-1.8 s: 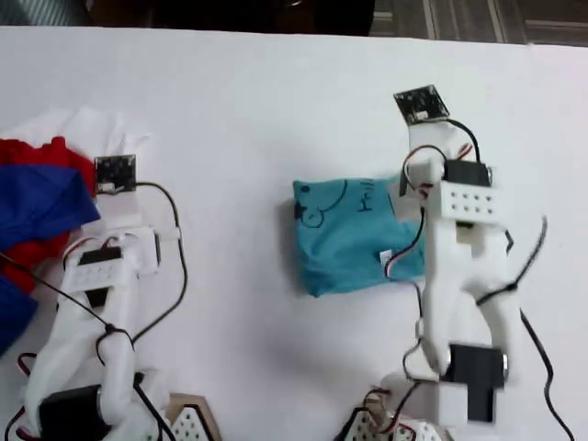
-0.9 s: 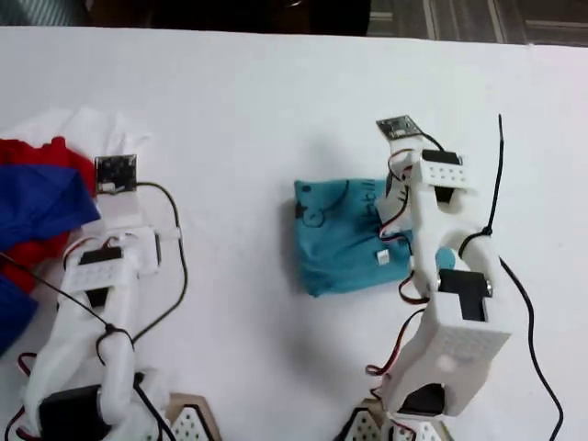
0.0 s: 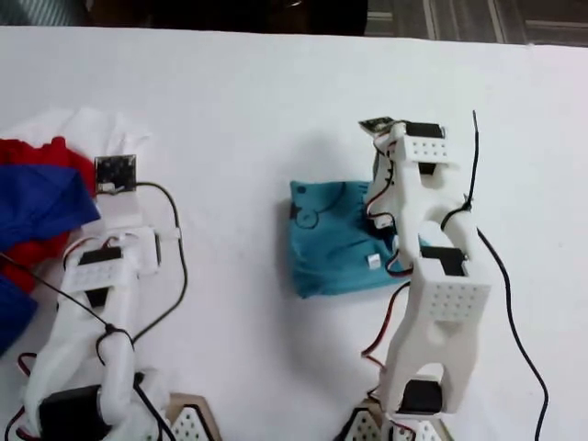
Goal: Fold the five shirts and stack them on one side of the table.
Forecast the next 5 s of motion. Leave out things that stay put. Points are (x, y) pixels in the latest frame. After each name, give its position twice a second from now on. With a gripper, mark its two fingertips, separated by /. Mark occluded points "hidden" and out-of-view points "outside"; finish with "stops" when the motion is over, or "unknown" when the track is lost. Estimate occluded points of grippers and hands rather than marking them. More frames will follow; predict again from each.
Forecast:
teal shirt: (360, 235) (359, 235) (360, 235) (360, 235) (382, 227) (404, 221) (405, 221) (402, 222) (408, 221) (412, 221) (402, 221)
left gripper: (139, 247)/(128, 248) (139, 247)/(128, 248) (139, 247)/(128, 248) (139, 247)/(128, 248) (139, 247)/(128, 248) (139, 247)/(128, 248) (142, 247)/(131, 248) (184, 215)/(172, 214) (274, 200)/(261, 196) (345, 212)/(327, 205) (351, 214)/(337, 207)
right gripper: (384, 232)/(399, 229) (378, 218)/(402, 212) (384, 226)/(408, 221) (389, 230)/(405, 227) (420, 216)/(431, 215) (453, 199)/(464, 200) (444, 200)/(460, 200) (426, 206)/(449, 202) (480, 236)/(504, 236) (537, 280)/(558, 288) (551, 297)/(570, 308)

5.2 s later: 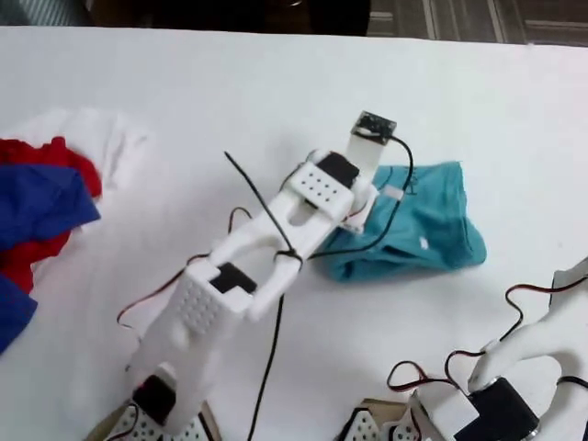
teal shirt: (396, 221) (381, 223) (369, 224) (366, 225) (364, 225) (362, 225) stops
left gripper: (343, 212)/(333, 207) (322, 213)/(313, 208) (306, 211)/(297, 206) (311, 201)/(299, 196) (316, 192)/(301, 185) (319, 182)/(302, 175) (316, 175)/(300, 169) (311, 171)/(296, 165) (302, 177)/(287, 172) (292, 184)/(278, 179) (299, 191)/(287, 187)
right gripper: (552, 299)/(571, 309) (533, 282)/(554, 289) (510, 268)/(533, 272) (475, 265)/(499, 267) (440, 263)/(466, 263) (415, 261)/(441, 259) (428, 259)/(453, 260) (435, 259)/(458, 261) (417, 265)/(435, 265) (399, 270)/(412, 269) (400, 271)/(412, 270)

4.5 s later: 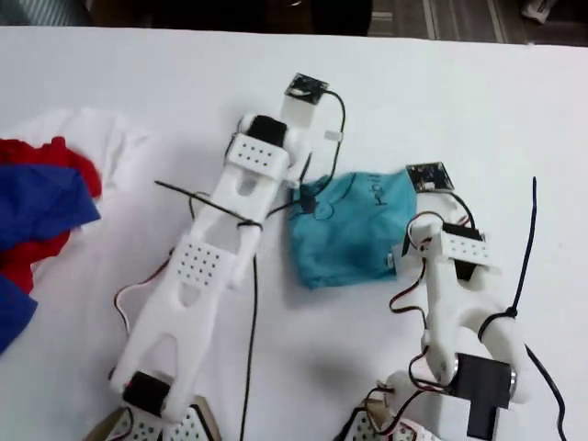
teal shirt: (359, 227) (359, 227) (359, 227) (357, 227) (356, 226) (356, 226) (356, 226) (352, 227) (347, 227) (338, 231) (335, 232)
left gripper: (292, 184)/(278, 179) (299, 191)/(287, 187) (306, 199)/(296, 194) (294, 196)/(285, 192) (288, 189)/(274, 185) (278, 163)/(262, 159) (263, 152)/(247, 148) (256, 149)/(241, 145) stops
right gripper: (399, 270)/(412, 269) (400, 271)/(412, 270) (401, 272)/(412, 271) (401, 276)/(415, 275) (421, 276)/(444, 276) (412, 247)/(438, 246) (400, 227)/(427, 225) (378, 228)/(402, 225) (363, 234)/(383, 230) (354, 242)/(366, 239) (351, 245)/(361, 241)

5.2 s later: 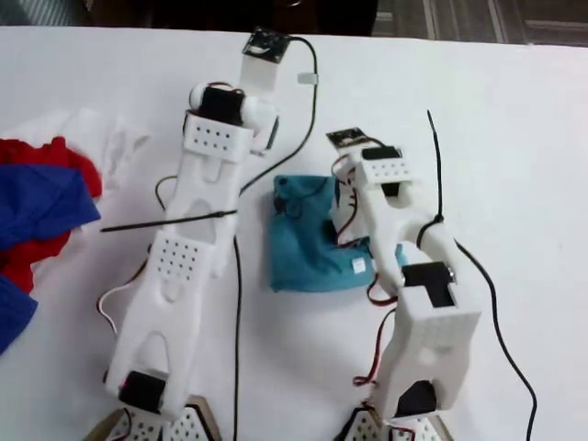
teal shirt: (334, 232) (369, 221) (403, 211) (438, 200) (473, 190) (484, 187) stops
left gripper: (256, 149)/(241, 145) (235, 139)/(219, 136) (219, 133)/(204, 130) (215, 132)/(200, 130) (211, 131)/(196, 129) (209, 126)/(194, 124) (193, 121)/(177, 119) (169, 118)/(154, 118) (134, 116)/(119, 118) (98, 111)/(81, 114) outside
right gripper: (350, 245)/(360, 242) (395, 225)/(405, 223) (437, 209)/(447, 208) (472, 201)/(483, 201) (507, 194)/(519, 195) (527, 180)/(549, 182) (519, 186)/(543, 188) (502, 177)/(527, 178) (466, 179)/(492, 178) (466, 155)/(493, 152) (457, 180)/(488, 174)

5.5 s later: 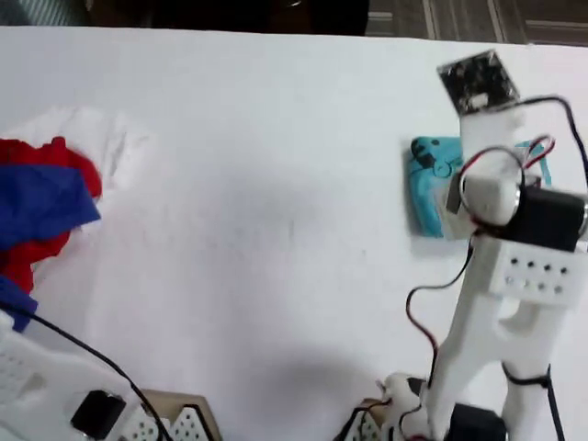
dark blue shirt: (22, 229) (24, 227) (26, 224) (57, 202) (106, 167) (181, 193) (218, 195) (226, 201) stops
left gripper: outside outside outside outside (104, 101)/(93, 101) (228, 112)/(217, 110) (288, 129)/(273, 123) (267, 166)/(237, 151) (222, 206)/(195, 190) (205, 232)/(179, 217) (141, 225)/(116, 212)
right gripper: (438, 230)/(474, 220) (430, 245)/(466, 235) (415, 245)/(450, 234) (398, 247)/(434, 234) (389, 250)/(424, 237) (448, 263)/(482, 258) (452, 270)/(486, 266) (440, 266)/(473, 261) (389, 243)/(420, 235) (367, 219)/(396, 211) (320, 210)/(346, 203)

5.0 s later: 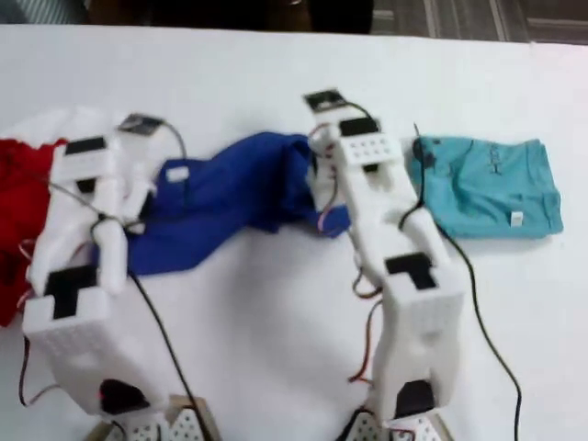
dark blue shirt: (223, 201) (225, 200) (242, 190) (262, 184) (267, 184) (267, 184) (268, 184) (269, 184) (271, 187) (279, 165) (289, 139)
left gripper: (141, 225)/(116, 212) (137, 224)/(112, 212) (175, 218)/(151, 203) (258, 239)/(236, 222) (285, 252)/(261, 235) (274, 247)/(250, 230) (277, 241)/(254, 225) (283, 235)/(264, 221) (276, 213)/(267, 207) (219, 184)/(209, 178) (155, 157)/(145, 151)
right gripper: (320, 210)/(346, 203) (337, 205)/(351, 202) (375, 165)/(386, 162) (399, 144)/(410, 141) (408, 142)/(419, 139) (409, 142)/(420, 140) (409, 142)/(420, 140) (409, 142)/(420, 140) (408, 146)/(419, 143) (425, 107)/(437, 104) (446, 60)/(458, 56)

